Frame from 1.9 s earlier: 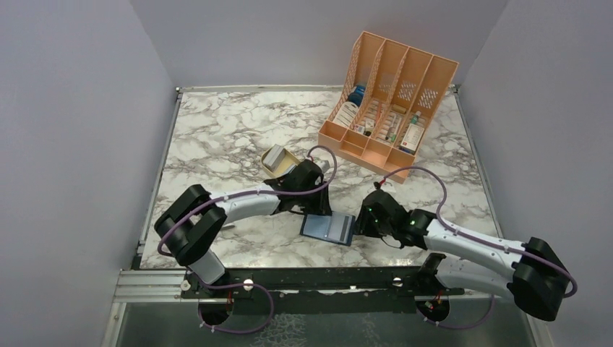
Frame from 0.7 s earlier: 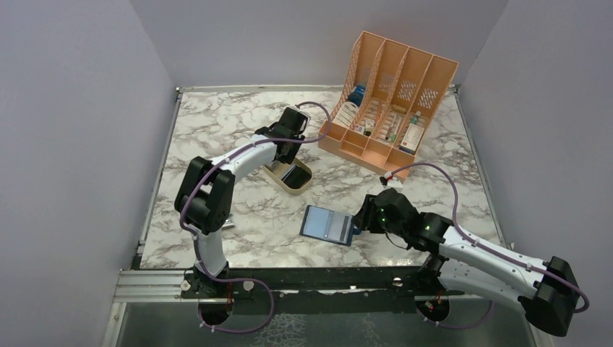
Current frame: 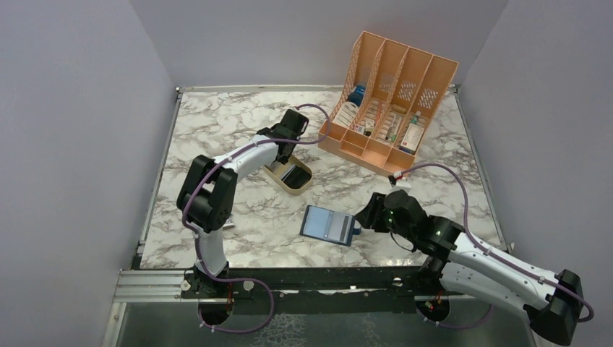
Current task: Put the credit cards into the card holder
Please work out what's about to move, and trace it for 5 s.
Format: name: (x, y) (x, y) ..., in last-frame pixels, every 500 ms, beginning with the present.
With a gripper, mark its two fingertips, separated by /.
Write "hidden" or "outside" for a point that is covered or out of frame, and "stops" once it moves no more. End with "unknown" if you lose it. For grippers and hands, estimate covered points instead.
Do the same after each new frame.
grey printed credit card: (276, 165) hidden hidden hidden hidden (323, 216) (325, 216) (331, 221) (332, 214) stops
robot's left gripper: (270, 151)/(277, 155) (273, 153)/(274, 154) (278, 152)/(278, 152) (287, 146)/(287, 146) (308, 185)/(308, 185) (319, 207)/(319, 207) (319, 208)/(319, 208) (306, 208)/(312, 210) (301, 216)/(304, 216) (306, 225)/(308, 225) (308, 236)/(308, 236)
robot's right gripper: (357, 215)/(367, 217) (359, 215)/(369, 216) (359, 215)/(369, 216) (352, 210)/(362, 211) (339, 203)/(346, 204) (336, 204)/(341, 205) (337, 209)/(338, 209) (338, 214)/(339, 214) (339, 207)/(340, 207) (342, 203)/(343, 203) (341, 209)/(342, 209)

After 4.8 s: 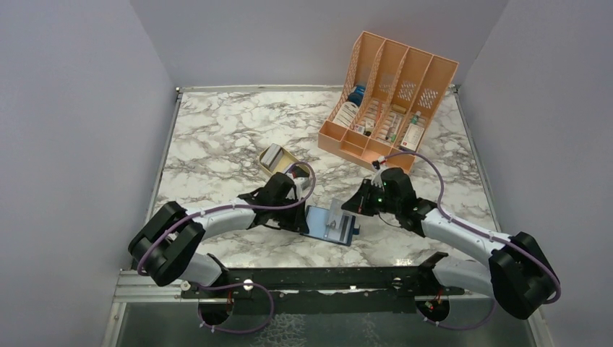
grey printed credit card: (334, 215) (335, 215) (336, 216) (336, 217) (337, 218) (335, 221) (334, 224) stops
robot's right gripper: (343, 206)/(343, 206) (342, 207)/(342, 208) (345, 208)/(345, 208) (346, 214)/(346, 214) (346, 211)/(347, 211) (344, 212)/(345, 212) (342, 214)/(343, 214) (342, 219)/(343, 219) (340, 221)/(340, 221) (336, 219)/(337, 220) (334, 215)/(336, 216)

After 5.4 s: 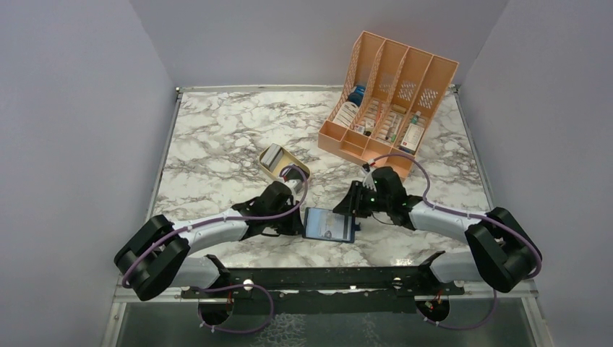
robot's left gripper: (304, 231)/(305, 231) (304, 230)/(305, 230) (308, 229)/(308, 229) (308, 230)/(308, 230) (298, 201)/(303, 202) (284, 151)/(293, 154) (296, 166)/(303, 168) (300, 204)/(304, 204) (306, 214)/(310, 214) (314, 221)/(319, 220) (309, 218)/(316, 217)
robot's right gripper: (334, 211)/(339, 212) (330, 219)/(338, 221) (321, 220)/(329, 222) (318, 218)/(326, 219) (326, 211)/(335, 212) (331, 207)/(340, 207) (331, 212)/(339, 212) (325, 216)/(329, 216) (328, 220)/(330, 220) (327, 219)/(328, 219) (324, 218)/(325, 218)

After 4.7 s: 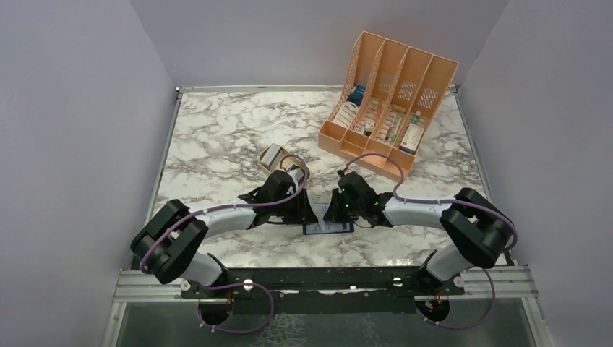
grey printed credit card: (324, 220) (322, 220) (321, 220) (321, 220) (321, 220) (321, 220) (327, 220) (340, 219) stops
robot's left gripper: (310, 221)/(318, 220) (308, 216)/(316, 216) (309, 215)/(317, 214) (309, 215)/(317, 215) (309, 215)/(317, 214) (317, 213)/(324, 211) (324, 212)/(331, 211) (338, 206)/(344, 206) (310, 164)/(318, 166) (267, 147)/(279, 152) (267, 149)/(280, 155)
robot's right gripper: (325, 218)/(325, 218) (324, 218)/(325, 218) (324, 218)/(325, 218) (324, 218)/(325, 218) (324, 219)/(325, 219) (325, 219)/(327, 219) (334, 215)/(340, 215) (351, 205)/(357, 205) (349, 210)/(357, 210) (339, 222)/(346, 222) (342, 219)/(349, 219)

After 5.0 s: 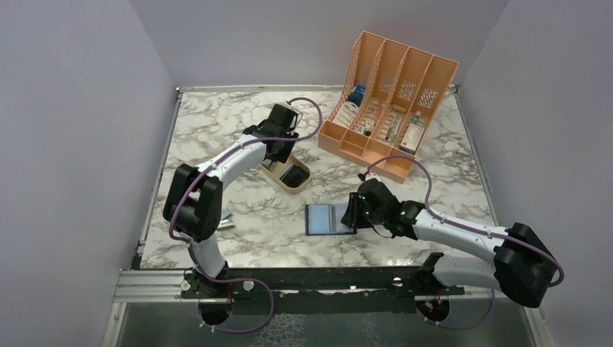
grey credit card with black stripe: (273, 156) (273, 157) (271, 160) (268, 160) (271, 162) (301, 183) (318, 201) (325, 216) (328, 219) (332, 220) (335, 220)
robot's left gripper: (267, 149)/(280, 155) (267, 150)/(278, 156) (266, 151)/(272, 154) (269, 152)/(269, 152) (275, 148)/(275, 148) (303, 169)/(303, 169) (321, 204)/(321, 204) (322, 210)/(322, 210) stops

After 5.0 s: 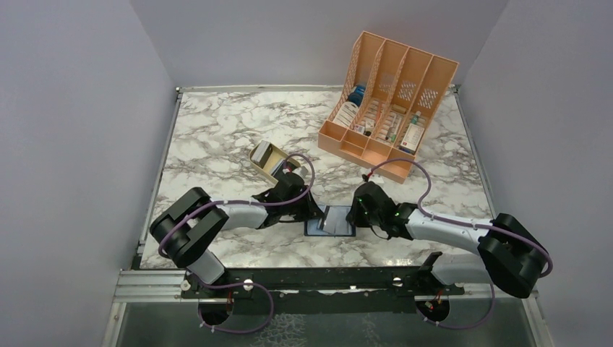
robot's left gripper: (323, 214)/(323, 214) (319, 212)/(319, 212) (321, 213)/(321, 213) (321, 212)/(321, 212) (320, 212)/(320, 212) (323, 216)/(325, 215) (327, 219)/(328, 219) (331, 219)/(332, 219) (332, 217)/(337, 217) (315, 204)/(325, 205) (299, 212)/(310, 212)
robot's right gripper: (346, 218)/(351, 219) (345, 222)/(349, 222) (343, 223)/(348, 224) (344, 223)/(348, 224) (345, 224)/(348, 225) (343, 224)/(348, 226) (344, 225)/(348, 226) (345, 224)/(348, 225) (346, 220)/(353, 220) (354, 219)/(365, 220) (360, 217)/(368, 217)

